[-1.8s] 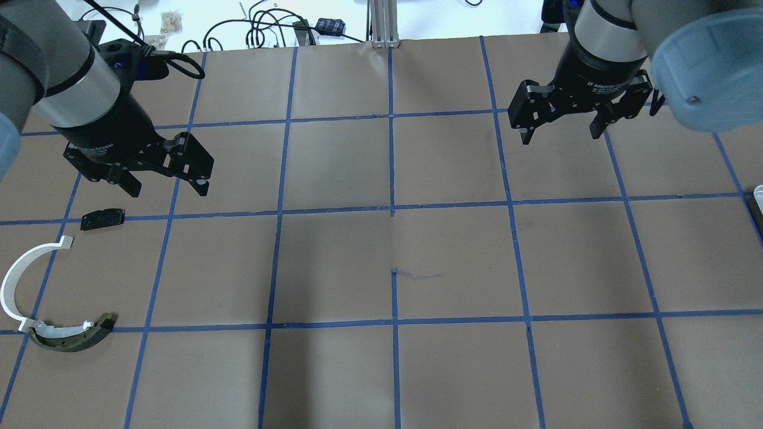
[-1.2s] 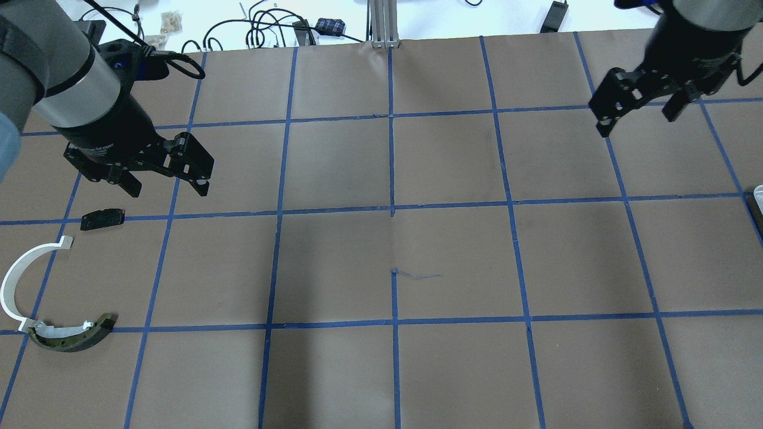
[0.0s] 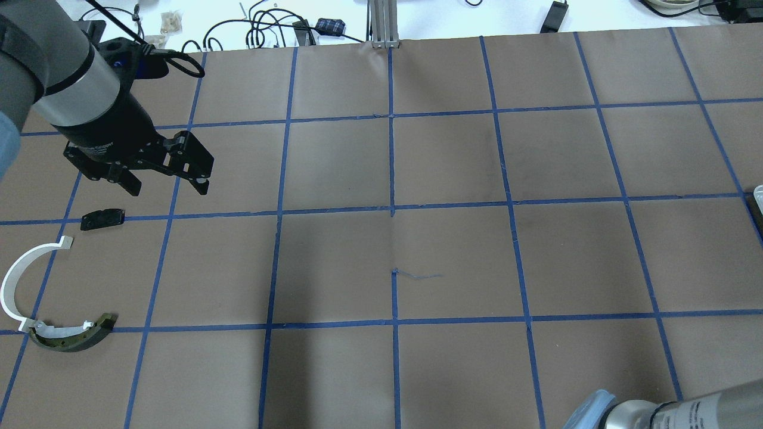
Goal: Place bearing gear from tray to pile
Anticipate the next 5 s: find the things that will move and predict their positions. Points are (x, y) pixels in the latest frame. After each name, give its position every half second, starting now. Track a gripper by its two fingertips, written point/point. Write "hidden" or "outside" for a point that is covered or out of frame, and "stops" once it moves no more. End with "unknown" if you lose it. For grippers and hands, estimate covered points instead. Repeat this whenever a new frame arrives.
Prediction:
small black bearing gear: hidden hidden hidden hidden hidden hidden hidden (603, 197) (514, 199) (424, 202) (383, 215)
robot's left gripper: (142, 190)/(204, 189) (142, 190)/(204, 189) (144, 186)/(205, 185) (145, 182)/(206, 181) (146, 180)/(206, 178) (147, 177)/(207, 175) (146, 177)/(207, 175) (146, 177)/(207, 174) (146, 179)/(206, 176) (147, 177)/(208, 176) (156, 179)/(215, 177)
robot's right gripper: outside outside outside outside outside outside outside (597, 187)/(605, 185) (458, 183)/(465, 182) (400, 189)/(408, 190) (397, 177)/(434, 185)

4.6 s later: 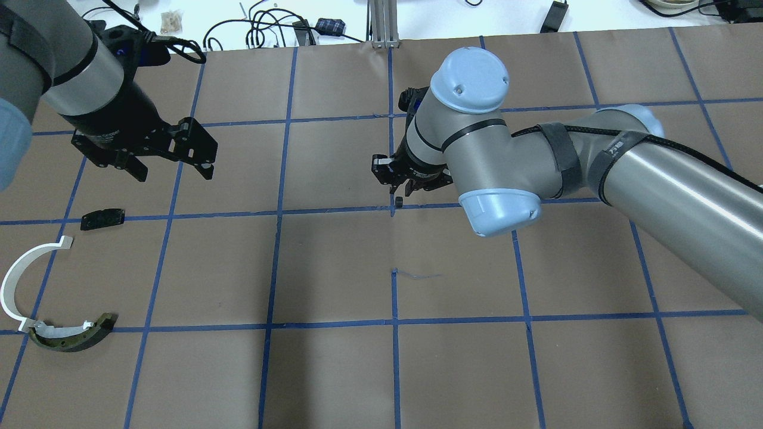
small black bearing gear: (398, 203) (377, 220) (370, 226) (370, 226) (370, 226) (370, 226) (370, 226) (370, 226) (369, 225) (336, 202) (211, 184)
robot's left gripper: (149, 176)/(210, 174) (158, 179)/(217, 178) (216, 176)/(269, 177) (299, 181)/(345, 188) (337, 199)/(378, 208) (348, 209)/(387, 220) (350, 215)/(386, 225) (351, 220)/(383, 229) (362, 225)/(372, 227) (328, 199)/(338, 201) (210, 180)/(220, 181)
robot's right gripper: (398, 191)/(409, 193) (412, 166)/(457, 175) (589, 152)/(643, 137) outside outside outside outside outside outside outside outside

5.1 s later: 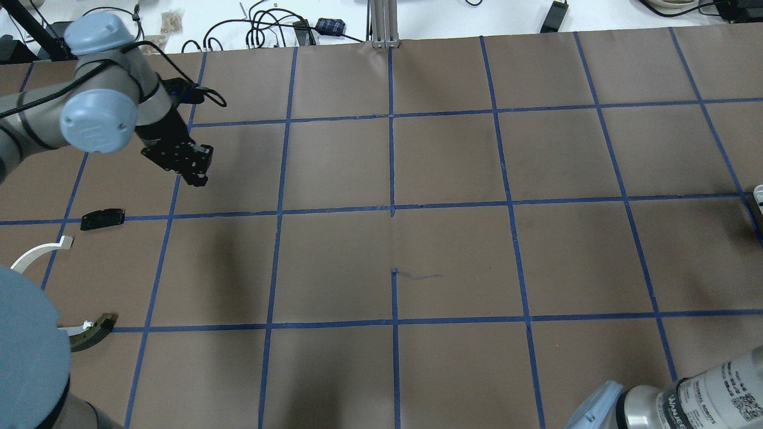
small black bearing gear: (198, 182) (144, 216) (90, 249) (68, 266) stops
small black bearing gear: hidden hidden hidden hidden hidden hidden hidden hidden (634, 142) (498, 147) (452, 165)
robot's left gripper: (198, 181)/(208, 182) (89, 224)/(99, 225) (52, 259)/(62, 259) (63, 266)/(73, 266) (60, 265)/(77, 265) (50, 249)/(87, 250) (72, 218)/(114, 220) (97, 195)/(141, 198) (137, 180)/(183, 183) (166, 176)/(211, 177) (198, 180)/(242, 181)
robot's right gripper: outside outside outside outside outside outside outside outside (636, 140)/(640, 131) (495, 148)/(504, 141) (425, 163)/(436, 158)

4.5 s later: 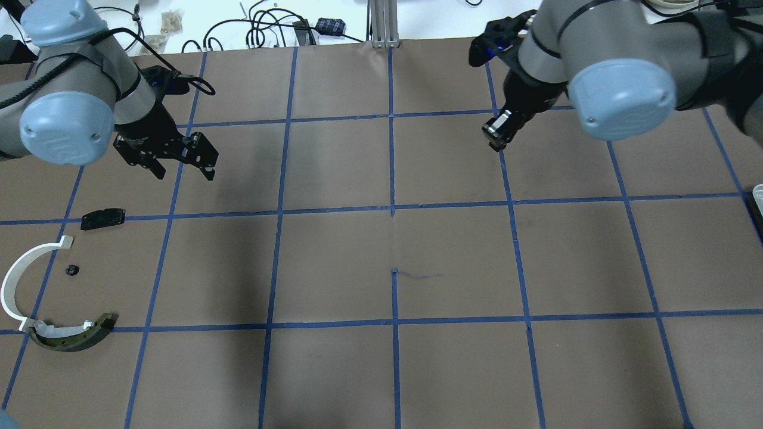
small black bearing gear: (496, 147) (451, 165) (407, 184) (389, 213) (391, 223) stops
robot's left gripper: (167, 176)/(212, 177) (198, 180)/(242, 181) (209, 187)/(253, 187) (220, 190)/(263, 190) (239, 190)/(282, 192) (300, 182)/(342, 189) (354, 191)/(394, 202) (365, 205)/(403, 218) (368, 212)/(406, 225) (368, 217)/(404, 229) (378, 221)/(397, 226)
robot's right gripper: (494, 148)/(502, 141) (425, 163)/(435, 159) (390, 188)/(401, 184) (390, 198)/(412, 188) (423, 175)/(467, 156) (499, 139)/(554, 122) (517, 122)/(579, 114) (519, 118)/(584, 113) (521, 117)/(586, 112) (521, 116)/(587, 117) (520, 118)/(585, 120)

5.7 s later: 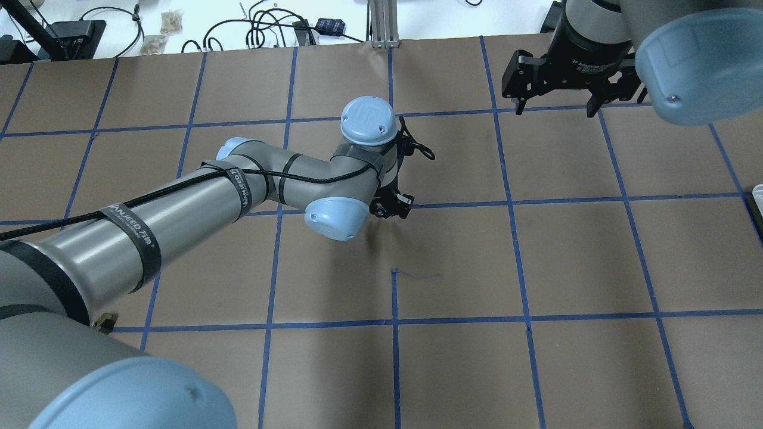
small black bearing gear: (383, 213) (312, 188) (193, 181) (122, 207) (85, 242) (74, 259) (74, 264) (76, 274) stops
robot's left gripper: (374, 212)/(387, 216) (300, 179)/(313, 180) (189, 176)/(202, 177) (88, 210)/(101, 212) (63, 249)/(76, 250) (71, 260)/(83, 261) (72, 263)/(84, 264) (67, 268)/(81, 268) (55, 264)/(86, 266) (59, 235)/(98, 237) (71, 179)/(118, 180)

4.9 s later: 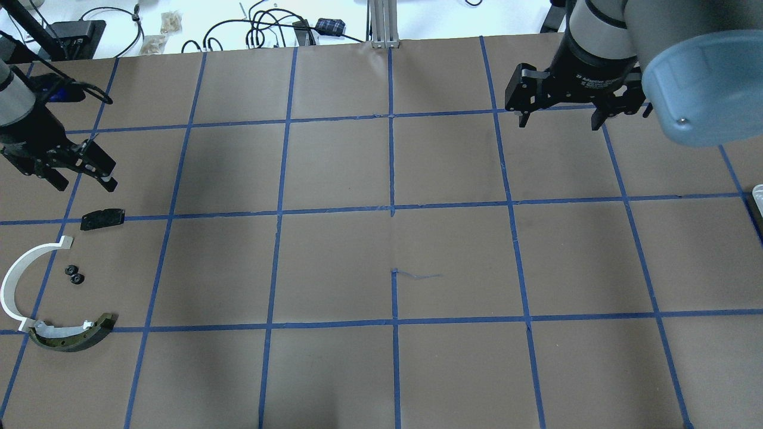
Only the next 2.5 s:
robot's left gripper: (68, 187)/(114, 189) (113, 152)/(167, 157) (141, 149)/(200, 149) (152, 152)/(210, 152) (159, 160)/(218, 159) (160, 166)/(219, 163)

